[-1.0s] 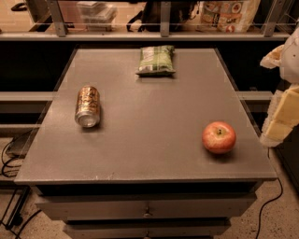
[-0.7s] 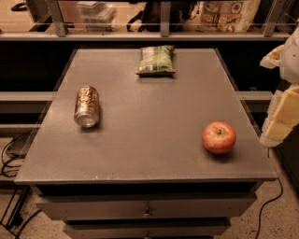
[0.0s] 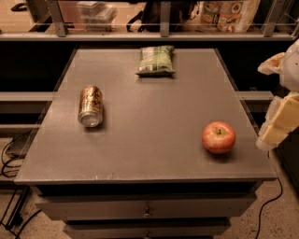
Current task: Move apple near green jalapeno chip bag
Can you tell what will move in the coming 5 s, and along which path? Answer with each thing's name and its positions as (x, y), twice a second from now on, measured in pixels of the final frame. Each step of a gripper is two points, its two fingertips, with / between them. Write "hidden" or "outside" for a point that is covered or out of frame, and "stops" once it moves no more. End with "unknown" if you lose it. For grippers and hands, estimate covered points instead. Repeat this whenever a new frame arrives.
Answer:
red apple: (219, 137) (219, 137) (219, 137) (219, 137) (219, 137) (219, 133) (220, 122) (218, 93) (218, 67) (206, 74) (195, 82)
robot gripper: (262, 146)/(260, 70) (246, 151)/(246, 78) (234, 155)/(235, 88) (226, 159)/(227, 100) (217, 163)/(218, 111) (213, 151)/(214, 118) (213, 139)/(215, 107) (209, 108)/(215, 78) (208, 82)/(215, 51) (195, 85)/(204, 63) (183, 89)/(192, 74)

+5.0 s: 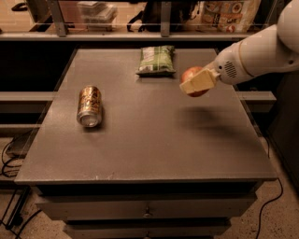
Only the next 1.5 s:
red apple: (195, 82) (190, 79) (186, 77) (184, 76)
robot gripper: (183, 89)/(192, 74) (176, 83)/(187, 70) (173, 80)/(183, 68) (170, 78)/(181, 67)

